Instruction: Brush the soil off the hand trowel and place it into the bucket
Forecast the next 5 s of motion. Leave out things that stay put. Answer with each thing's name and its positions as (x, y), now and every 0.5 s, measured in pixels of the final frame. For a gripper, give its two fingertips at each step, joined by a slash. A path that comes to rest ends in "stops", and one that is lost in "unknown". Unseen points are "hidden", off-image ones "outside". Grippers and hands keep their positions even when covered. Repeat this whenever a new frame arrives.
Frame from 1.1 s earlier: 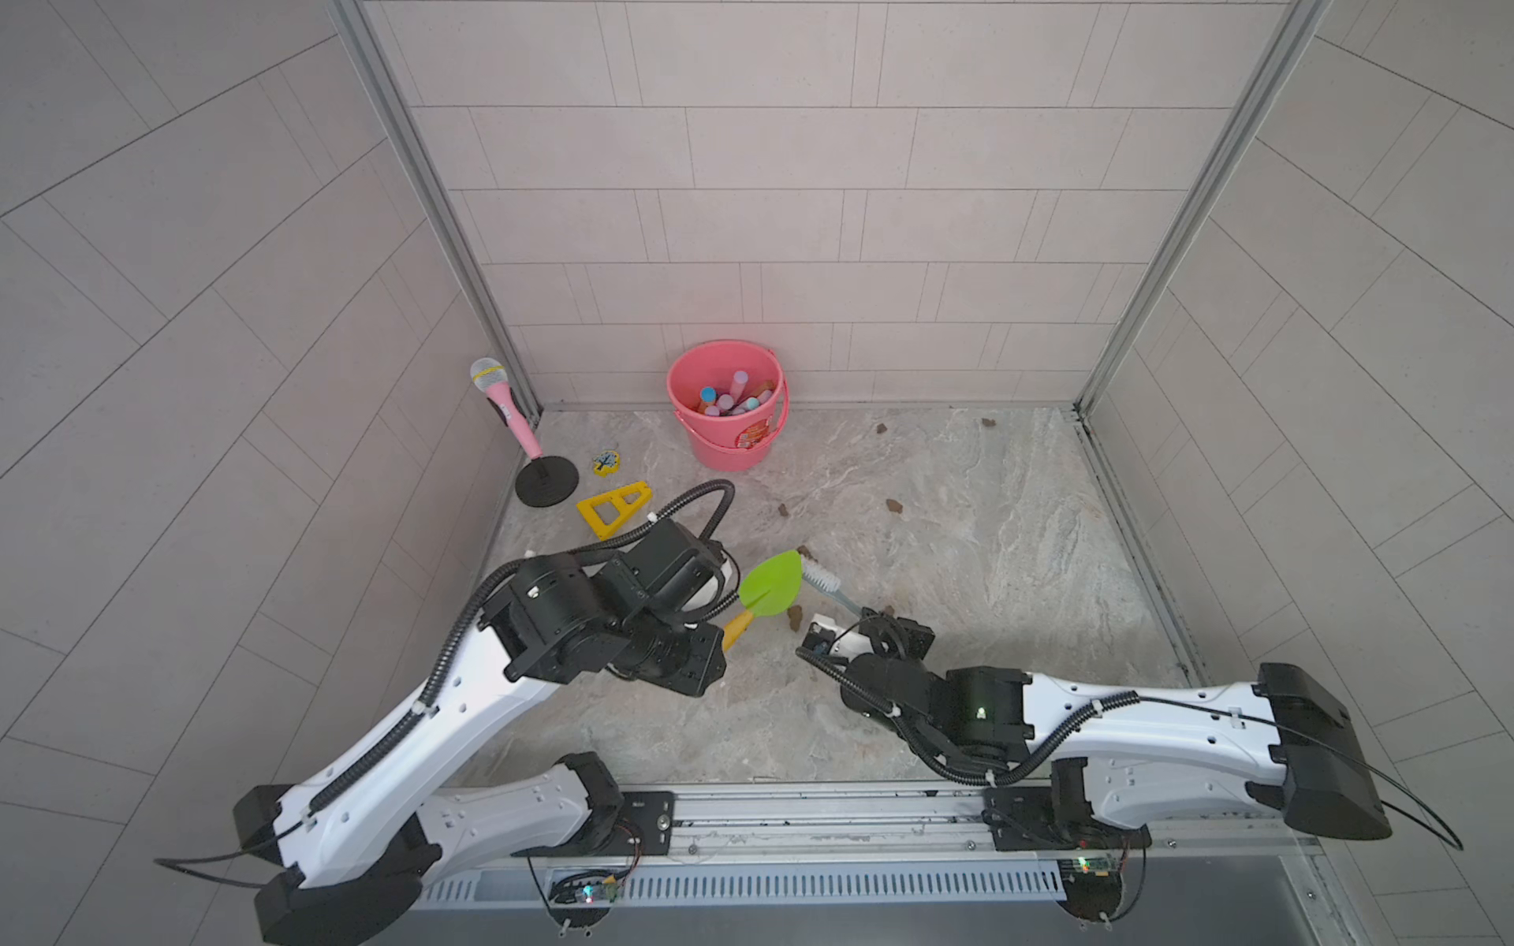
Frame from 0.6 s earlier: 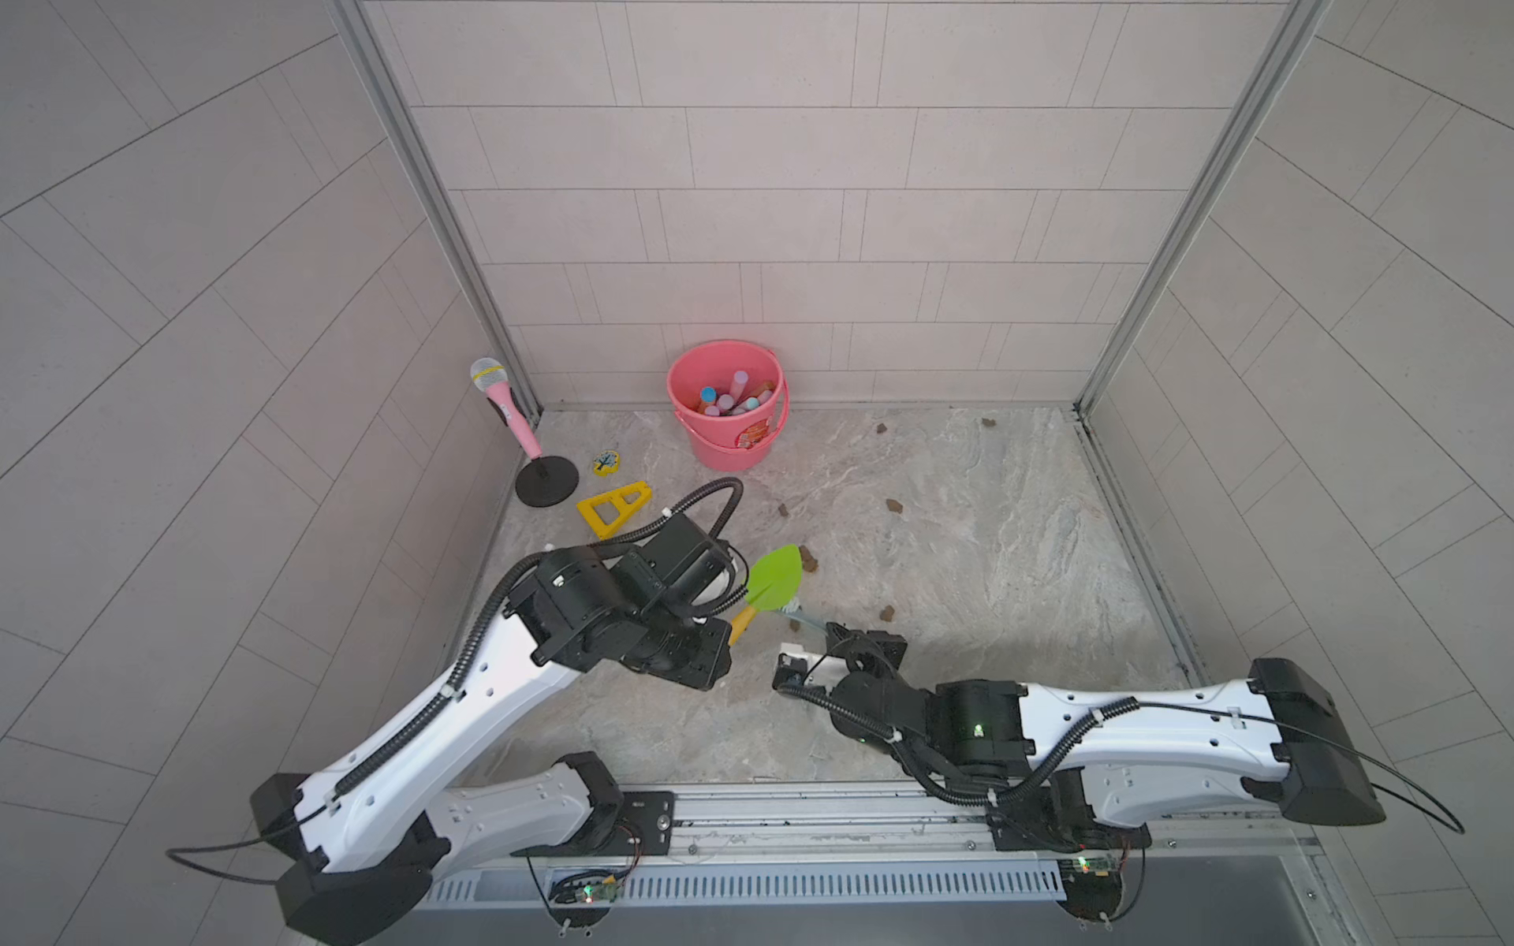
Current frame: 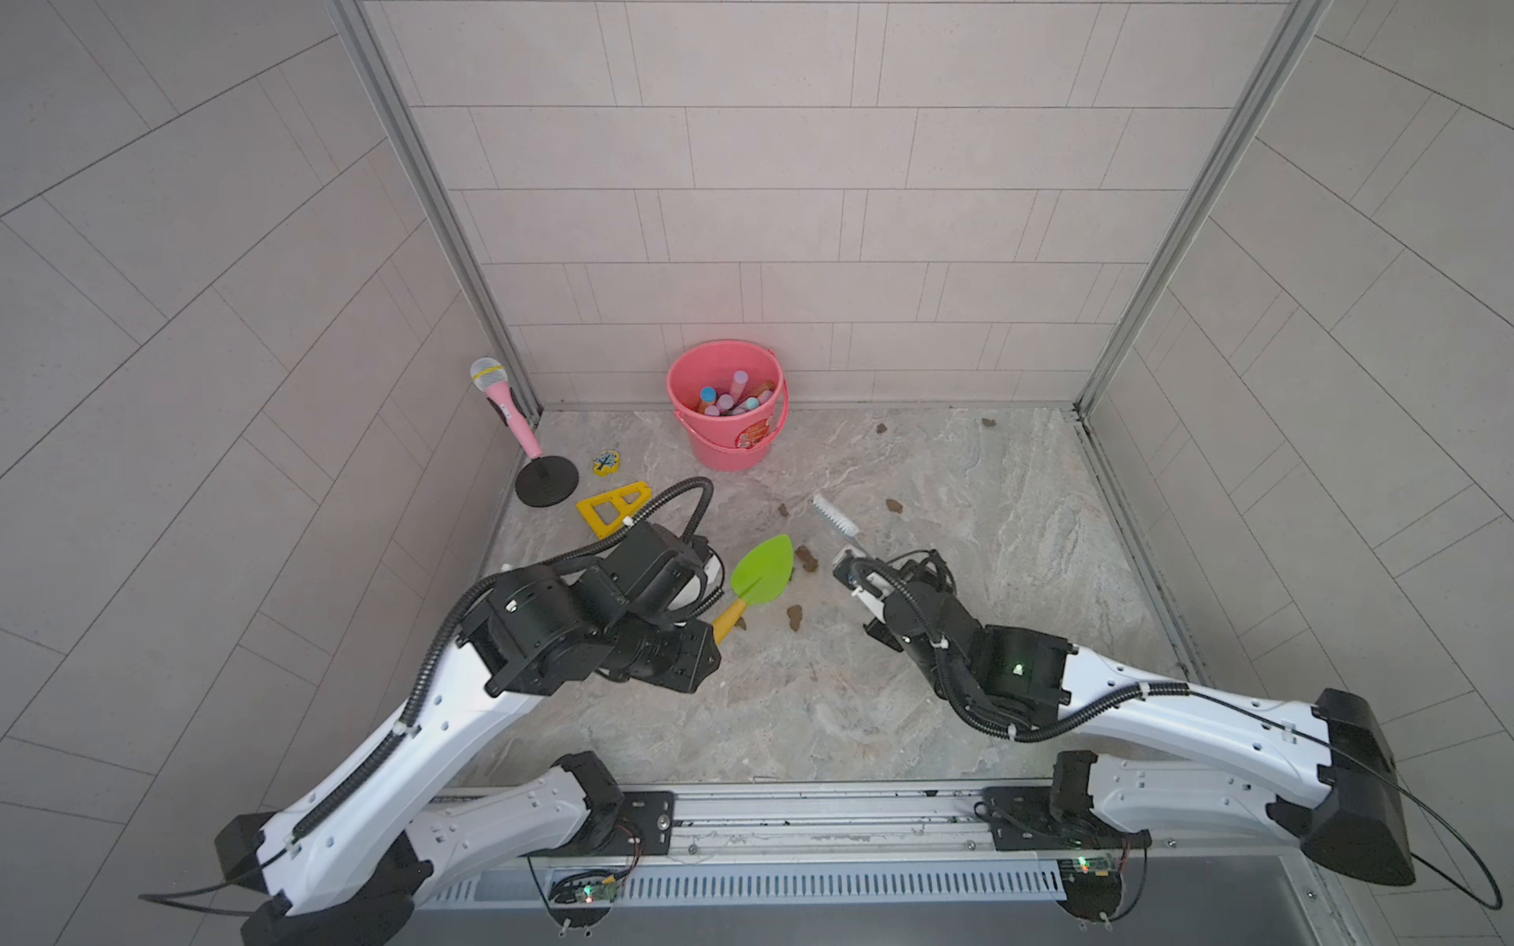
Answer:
green hand trowel with yellow handle: (750, 584) (722, 440) (745, 367) (762, 383) stops
grey-green brush with white bristles: (849, 530) (892, 518) (892, 530) (887, 516) (887, 520) (904, 513) (984, 520) hidden hidden hidden (972, 527)
robot's left gripper: (701, 659)/(718, 664) (706, 521)/(724, 516) (763, 406)/(772, 393) (797, 400)/(802, 386) (787, 395)/(790, 381) (775, 398)/(791, 351) (728, 439)/(782, 413) (674, 560)/(734, 562) (665, 568)/(726, 570) (625, 572)/(689, 563) (573, 569)/(640, 554)
robot's right gripper: (878, 564)/(880, 562) (903, 559)/(905, 558) (903, 569)/(905, 569) (901, 554)/(903, 554) (899, 558)/(902, 557) (913, 549)/(915, 549) (983, 547)/(985, 548) (996, 534)/(998, 534) (963, 550)/(984, 544) (988, 524)/(1023, 524) (1051, 583)/(1115, 608)

